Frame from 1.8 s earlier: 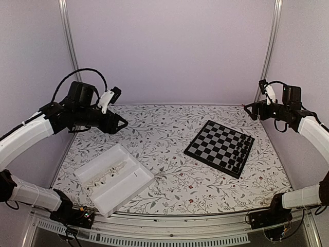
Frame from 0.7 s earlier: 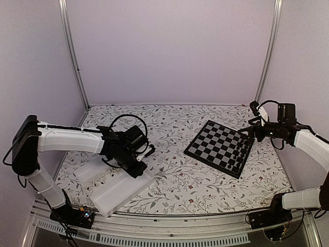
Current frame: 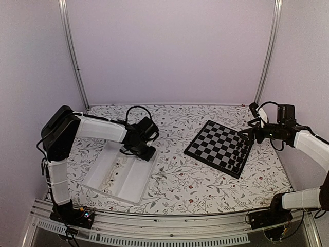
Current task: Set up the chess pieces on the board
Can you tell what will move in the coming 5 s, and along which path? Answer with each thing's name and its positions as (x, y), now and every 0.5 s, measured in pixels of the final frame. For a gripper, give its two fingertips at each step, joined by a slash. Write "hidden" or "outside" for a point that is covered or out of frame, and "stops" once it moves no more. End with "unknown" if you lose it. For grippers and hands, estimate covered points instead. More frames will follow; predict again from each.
white divided tray: (121, 171) (126, 168) stops
chessboard with black pieces: (220, 148) (220, 148) (220, 148) (220, 148) (224, 150) (228, 152) (223, 154) (220, 155) (220, 155) (220, 157) (223, 161)
white chess piece: (118, 171) (125, 169) stops
white pawn: (109, 183) (118, 181) stops
white pawn: (106, 187) (116, 185) (119, 185) stops
robot's left gripper: (147, 156)/(147, 156) (150, 144)/(151, 145) (177, 118)/(183, 120) (184, 139)/(184, 139) (193, 149)/(193, 149) (203, 166)/(203, 166) (201, 178)/(202, 179) (199, 141)/(200, 141) (184, 140)/(184, 140) (188, 143)/(188, 143) (191, 157)/(191, 157)
robot's right gripper: (238, 133)/(249, 123) (239, 132)/(250, 123) (262, 126)/(268, 126) (263, 141)/(263, 141) (258, 141)/(258, 141) (251, 139)/(252, 139) (238, 137)/(239, 136) (248, 127)/(250, 128) (262, 147)/(265, 147) (261, 157)/(263, 156) (260, 154)/(262, 154)

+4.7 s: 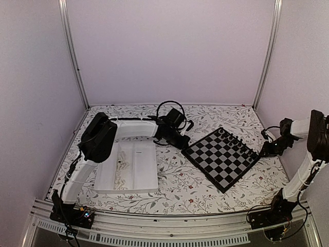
chessboard with black pieces: (221, 159) (225, 163) (228, 168) (226, 168) (220, 167) (214, 169) (210, 170) (208, 170) stops
robot's left gripper: (188, 147)/(188, 147) (192, 162)/(192, 162) (193, 164)/(193, 164) (192, 172)/(192, 172) (190, 182)/(190, 182) (179, 179)/(179, 179) (168, 157)/(173, 161) (127, 160)/(134, 164) (125, 159)/(127, 160) (123, 165)/(127, 167) (123, 166)/(128, 168)
robot's right gripper: (260, 155)/(262, 155) (264, 154)/(267, 154) (270, 161)/(272, 160) (261, 157)/(263, 157) (246, 155)/(247, 154) (239, 159)/(240, 158) (238, 159)/(240, 158) (232, 144)/(233, 141) (222, 146)/(223, 143) stops

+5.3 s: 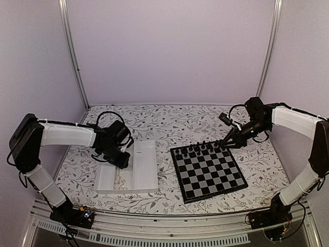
white chess piece: hidden (125, 166) hidden hidden (128, 166) (129, 161) (133, 153) (140, 148) (142, 147) (143, 147) (154, 147)
robot's left gripper: (122, 164)/(127, 166) (126, 157)/(131, 160) (126, 159)/(130, 163) (126, 163)/(130, 166) (127, 165)/(130, 167) (126, 164)/(127, 164) (129, 157)/(130, 157) (137, 149)/(138, 149) (139, 148)/(140, 147) (140, 148)/(141, 148) (138, 150)/(143, 150)
robot's right gripper: (221, 147)/(222, 144) (221, 149)/(222, 146) (221, 149)/(222, 146) (221, 149)/(221, 146) (220, 149)/(221, 146) (218, 149)/(219, 147) (190, 140)/(191, 135) (150, 141)/(152, 136) (141, 143)/(142, 139) (141, 146)/(142, 144) (149, 147)/(150, 146)

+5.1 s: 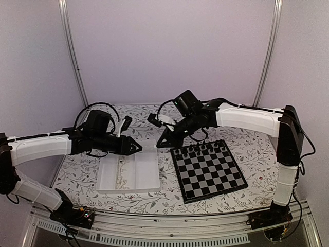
white chess piece: (156, 147) (199, 162) (208, 182) (209, 187) (207, 189) stops
robot's left gripper: (136, 149)/(142, 149) (129, 142)/(136, 144) (129, 145)/(135, 147) (128, 148)/(134, 150) (127, 150)/(133, 153) (127, 151)/(133, 153) (120, 155)/(126, 156) (123, 166)/(129, 168) (120, 175)/(127, 177) (119, 181)/(126, 182) (120, 179)/(123, 179)
robot's right gripper: (159, 145)/(159, 144) (204, 167)/(204, 166) (212, 184)/(212, 182) (210, 189)/(210, 188) (207, 189)/(207, 188) (207, 192)/(206, 187) (207, 183)/(207, 175) (212, 176)/(212, 169) (211, 176)/(210, 169) (210, 177)/(210, 170) (210, 178)/(209, 172)

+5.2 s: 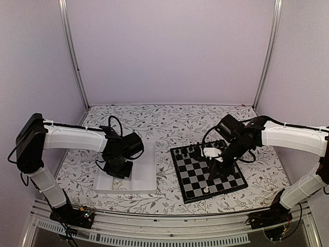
white pawn: (120, 181) (120, 181) (121, 180) (135, 176) (165, 170) (185, 183) (187, 186) stops
robot's left gripper: (120, 177)/(122, 177) (120, 177)/(124, 178) (119, 180)/(123, 181) (121, 174)/(122, 174) (165, 167)/(166, 168) (187, 181)/(188, 181) (189, 186)/(189, 186) (187, 185)/(190, 188) (167, 173)/(172, 177) (124, 178)/(129, 180) (118, 179)/(123, 183)
robot's right gripper: (209, 179)/(209, 173) (209, 179)/(209, 173) (209, 179)/(209, 173) (209, 179)/(209, 174) (225, 153)/(227, 148) (236, 143)/(240, 139) (235, 143)/(240, 139) (235, 144)/(239, 139) (234, 144)/(238, 140) stops

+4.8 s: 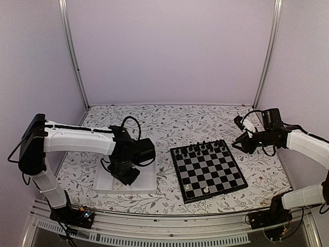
white pawn: (118, 185) (118, 185) (118, 185) (118, 185) (118, 185) (118, 185) (118, 185) (121, 185) (122, 180) hidden (194, 190)
robot's left gripper: (121, 179)/(126, 182) (116, 179)/(121, 184) (114, 181)/(120, 185) (114, 182)/(119, 186) (113, 181)/(120, 185) (113, 182)/(118, 185) (113, 180)/(117, 183) (113, 183)/(117, 185) (115, 181)/(117, 182) (151, 166)/(153, 167) (187, 187)/(189, 188)

